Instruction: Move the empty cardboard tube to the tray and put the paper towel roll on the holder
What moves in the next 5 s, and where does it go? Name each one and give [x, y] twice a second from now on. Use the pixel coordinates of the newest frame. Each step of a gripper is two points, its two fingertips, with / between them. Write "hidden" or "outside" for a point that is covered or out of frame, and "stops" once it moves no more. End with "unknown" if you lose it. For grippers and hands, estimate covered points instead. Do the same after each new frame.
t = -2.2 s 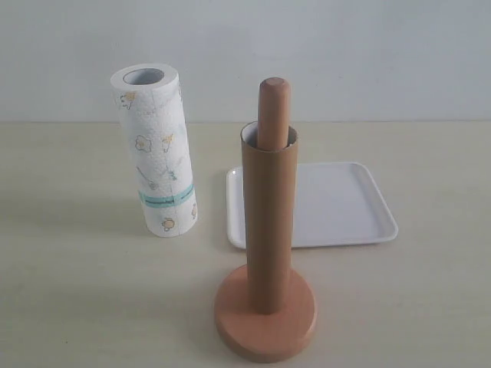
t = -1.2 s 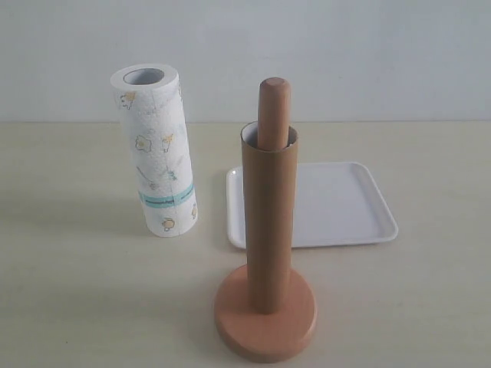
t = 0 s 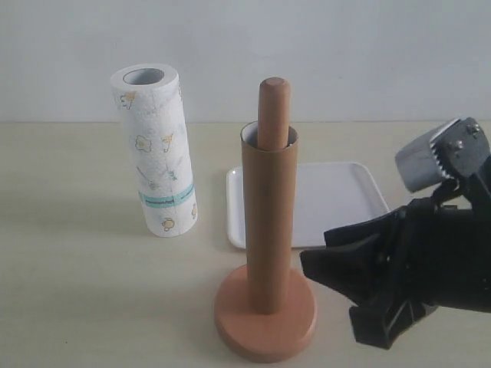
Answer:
brown cardboard tube: [269, 219] [269, 219] [269, 219] [269, 219] [262, 219] [275, 219] [267, 211] [282, 151] [322, 77] [369, 32] [414, 30]
robot's right gripper: [299, 261]/[325, 240] [276, 270]/[327, 226] [270, 227]/[324, 184] [257, 232]/[309, 192] [227, 248]/[275, 212] [248, 238]/[283, 213] [238, 243]/[271, 215] [242, 184]/[280, 155] [268, 100]/[315, 70] outside outside

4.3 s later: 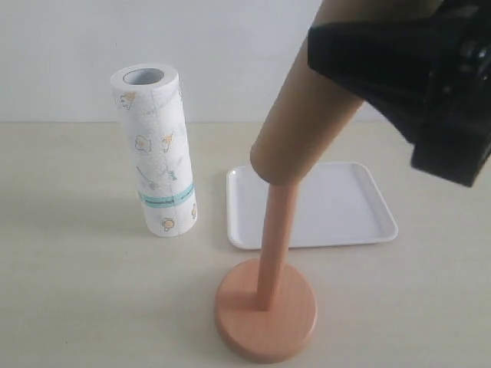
brown cardboard tube: [354, 42] [391, 17] [448, 49] [427, 76] [372, 102] [344, 131] [325, 160] [320, 175] [314, 183] [310, 190] [308, 198]
robot's right gripper: [304, 37]/[357, 6] outside outside [385, 70]/[434, 38] [350, 108]/[381, 74] [316, 153]/[335, 117] [308, 178]/[323, 144] [305, 193]/[317, 160] [300, 200]/[311, 166] [292, 206]/[302, 171] [295, 220]/[300, 186]

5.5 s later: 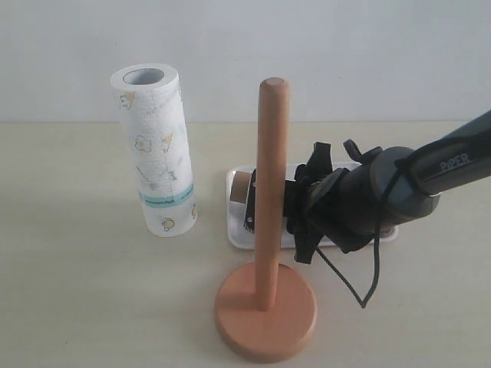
brown cardboard tube: [311, 205] [313, 199] [315, 194] [312, 197] [308, 199] stops
robot's right gripper: [300, 219]/[306, 185] [300, 220]/[306, 184] [314, 206]/[322, 165] [326, 190]/[336, 148] [338, 146]/[361, 104] [392, 44]/outside outside outside outside outside outside

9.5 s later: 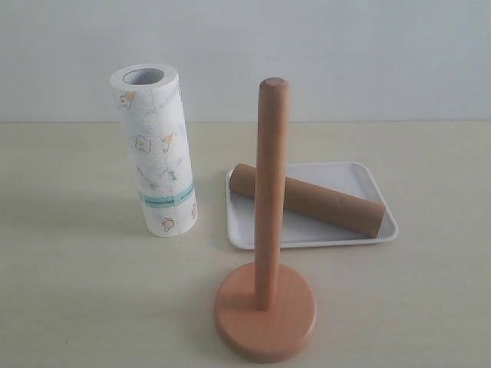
robot's left gripper: outside outside outside outside outside [13, 73]/[64, 93] [83, 148]/[117, 170] [92, 150]/[124, 169] [94, 117]/[134, 142] [120, 127]/[151, 147] [150, 121]/[174, 140]

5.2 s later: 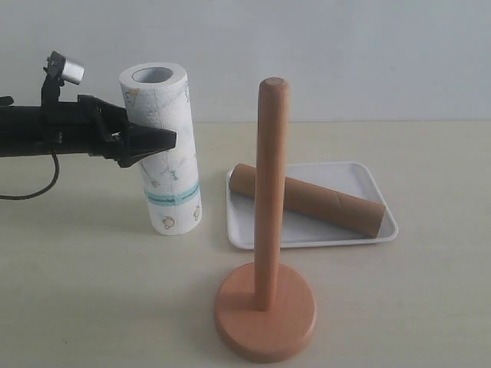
white printed paper towel roll: [164, 149] [165, 148] [163, 146] [150, 69] [123, 15] hidden hidden hidden [229, 4] [236, 18] [242, 32]
robot's left gripper: [152, 121]/[178, 140] [159, 128]/[181, 144] [160, 128]/[179, 139] [147, 47]/[166, 54] outside outside outside outside outside outside outside

